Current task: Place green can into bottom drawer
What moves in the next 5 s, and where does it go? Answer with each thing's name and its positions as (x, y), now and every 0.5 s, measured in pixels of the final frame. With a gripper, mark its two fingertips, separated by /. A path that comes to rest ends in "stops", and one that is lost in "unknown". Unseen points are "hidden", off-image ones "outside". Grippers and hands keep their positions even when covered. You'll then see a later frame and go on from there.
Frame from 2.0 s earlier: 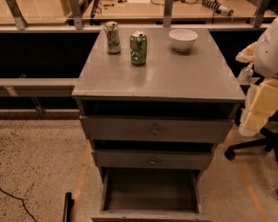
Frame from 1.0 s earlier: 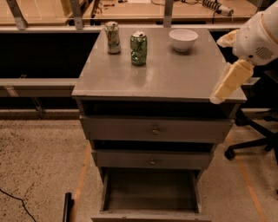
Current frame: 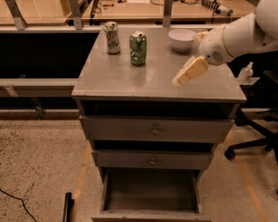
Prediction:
dented green can: (139, 48) (139, 48) (139, 48) (139, 48) (139, 48) (138, 47) (143, 48) (166, 36) (173, 47) (173, 68) (173, 85)
robot gripper: (175, 83)/(194, 37) (171, 82)/(191, 37) (158, 73)/(181, 38) (143, 63)/(168, 39) (130, 55)/(156, 39) (126, 49)/(138, 40) (130, 47)/(137, 40) (152, 35)/(160, 28) (158, 45)/(167, 36) (158, 67)/(166, 55) (157, 86)/(165, 72)

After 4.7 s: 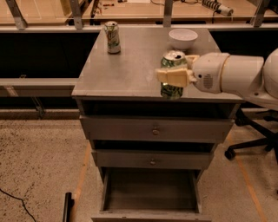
dented green can: (173, 75) (172, 91) (172, 106) (171, 124) (170, 144) (164, 151) (159, 157) (151, 167) (149, 175) (148, 185) (148, 192)
robot gripper: (157, 75)/(165, 62) (157, 91)/(165, 77) (157, 108)/(165, 93) (157, 126)/(165, 110) (157, 147)/(164, 131) (152, 154)/(159, 137) (147, 161)/(155, 144) (141, 172)/(148, 155) (139, 180)/(146, 163) (139, 189)/(145, 173) (139, 196)/(145, 181)

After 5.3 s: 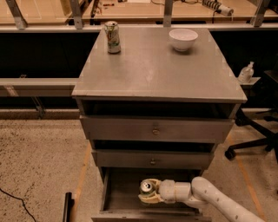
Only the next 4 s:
dented green can: (148, 192) (148, 193) (148, 193) (148, 194) (148, 196) (143, 195) (131, 191) (131, 187) (131, 188)
robot gripper: (139, 196)/(145, 181) (139, 197)/(145, 182) (140, 198)/(146, 183) (141, 199)/(146, 184) (141, 201)/(146, 186) (140, 205)/(146, 185) (142, 210)/(149, 180) (155, 195)/(161, 180) (173, 186)/(176, 182)

